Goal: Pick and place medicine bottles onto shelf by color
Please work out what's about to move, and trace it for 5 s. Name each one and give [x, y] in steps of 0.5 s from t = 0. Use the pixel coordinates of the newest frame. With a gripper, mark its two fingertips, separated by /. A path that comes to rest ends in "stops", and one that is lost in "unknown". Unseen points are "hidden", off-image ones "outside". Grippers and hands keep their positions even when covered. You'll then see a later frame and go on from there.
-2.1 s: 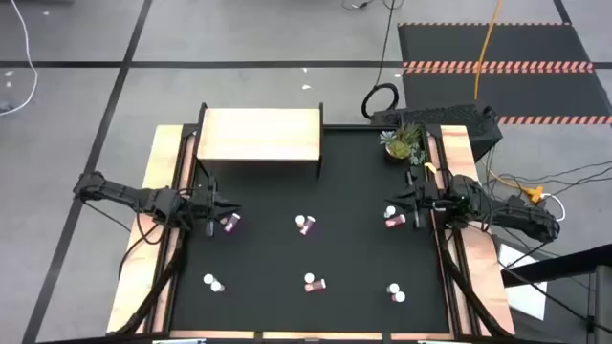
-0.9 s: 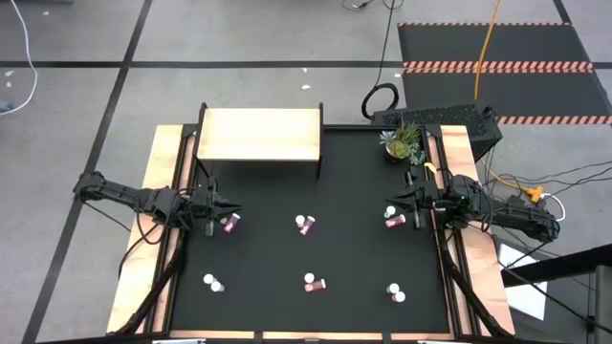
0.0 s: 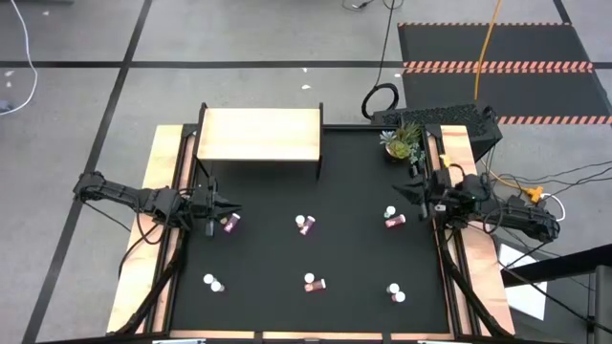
left gripper: [241, 207]/[241, 205] [239, 205]/[239, 203] [236, 200]/[235, 197] [229, 210]/[229, 203] [221, 222]/[223, 210] [220, 226]/[225, 211] stops
right gripper: [391, 187]/[392, 185] [404, 161]/[406, 158] [396, 168]/[398, 163] [375, 167]/[377, 159] [350, 165]/[353, 157] [346, 164]/[350, 155] [346, 161]/[351, 153] [346, 161]/[351, 153] [346, 163]/[350, 155] stops

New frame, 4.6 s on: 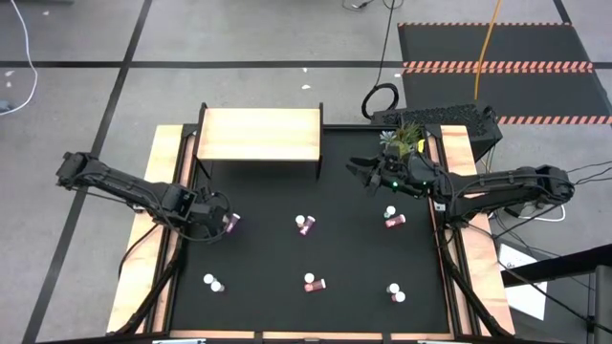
orange medicine bottle: [224, 218] [224, 218] [224, 218] [223, 196] [222, 140] [222, 111] [223, 108] [221, 114] [224, 111] [229, 106] [231, 104]
left gripper: [221, 223]/[227, 213] [220, 222]/[227, 214] [220, 221]/[227, 214] [220, 200]/[227, 192] [222, 143]/[221, 136] [225, 112]/[218, 106] [227, 109]/[219, 104] [225, 115]/[217, 109] [226, 113]/[219, 107] [230, 110]/[223, 104] [233, 106]/[228, 100]

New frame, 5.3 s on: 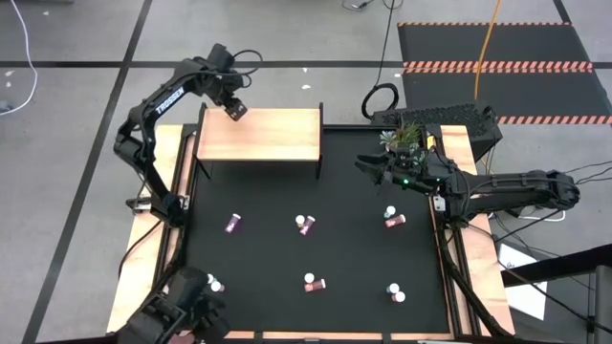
orange medicine bottle: [232, 104] [232, 105] [232, 105] [234, 104] [246, 96] [279, 99] [307, 128] [313, 126] [311, 134] [308, 140] [308, 142]
left gripper: [235, 106]/[229, 100] [235, 106]/[229, 101] [235, 107]/[229, 101] [236, 106]/[231, 99] [246, 100]/[244, 93] [281, 103]/[281, 96] [310, 126]/[310, 119] [316, 127]/[316, 119] [310, 124]/[310, 111] [307, 135]/[308, 118] [311, 139]/[311, 122]
right gripper: [355, 163]/[358, 156] [355, 163]/[358, 155] [355, 162]/[359, 154] [353, 161]/[357, 154] [337, 154]/[341, 146] [306, 138]/[310, 124] [305, 138]/[312, 125] [305, 138]/[312, 129] [302, 142]/[307, 135] [300, 146]/[305, 139] [299, 148]/[305, 141]

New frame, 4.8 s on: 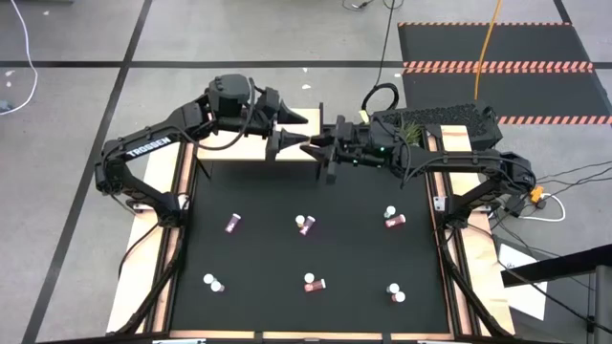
orange medicine bottle: [308, 141] [308, 142] [308, 142] [308, 141] [299, 125] [273, 103] [240, 106] [221, 109] [215, 111] stops
left gripper: [309, 139]/[309, 120] [313, 139]/[312, 125] [313, 140]/[312, 127] [312, 140]/[312, 128] [303, 124]/[303, 114] [277, 100]/[274, 92] [244, 104]/[239, 97] [226, 108]/[218, 101] [220, 110]/[212, 103] stops
right gripper: [299, 147]/[305, 140] [299, 148]/[305, 141] [299, 149]/[305, 141] [299, 149]/[305, 141] [307, 146]/[312, 135] [330, 147]/[335, 133] [341, 153]/[347, 142] stops

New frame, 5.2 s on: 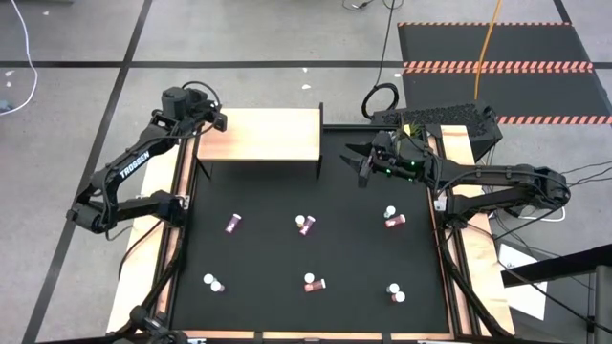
left gripper: [221, 111]/[209, 103] [225, 106]/[208, 98] [220, 112]/[207, 98] [228, 172]/[228, 158] [244, 175]/[246, 161] [244, 212]/[233, 202] [242, 223]/[229, 214] [241, 224]/[229, 216] [239, 224]/[229, 218] [238, 224]/[229, 219] [250, 216]/[240, 213]
right gripper: [339, 156]/[345, 144] [338, 156]/[345, 144] [339, 152]/[345, 143] [341, 151]/[346, 142] [347, 154]/[351, 147] [350, 163]/[355, 156] [350, 168]/[354, 161] [350, 172]/[354, 165] stops

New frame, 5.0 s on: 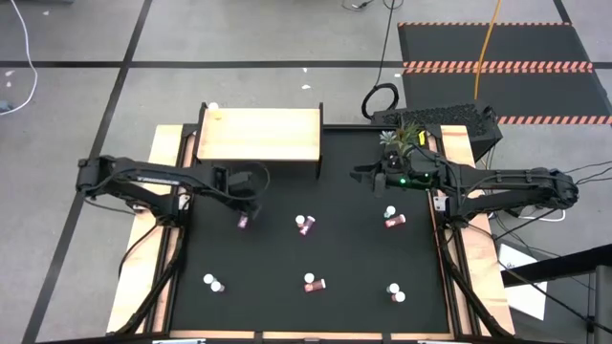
purple medicine bottle: [244, 219] [254, 142] [247, 127] [240, 111] [238, 112] [243, 113] stops
left gripper: [250, 216]/[240, 213] [262, 141]/[254, 135] [253, 126]/[245, 120] [244, 111]/[236, 105] [242, 112]/[234, 106] [247, 113]/[239, 107] [247, 114]/[239, 108] [248, 113]/[238, 106] [250, 109]/[238, 102] [253, 123]/[242, 115] [256, 137]/[245, 128]
right gripper: [349, 174]/[354, 167] [353, 170]/[357, 162] [356, 171]/[360, 161] [359, 171]/[362, 160] [360, 163]/[365, 152] [361, 169]/[366, 158] [360, 171]/[365, 159] [360, 171]/[365, 159] [360, 171]/[365, 159] [359, 167]/[365, 155] [359, 162]/[364, 151]

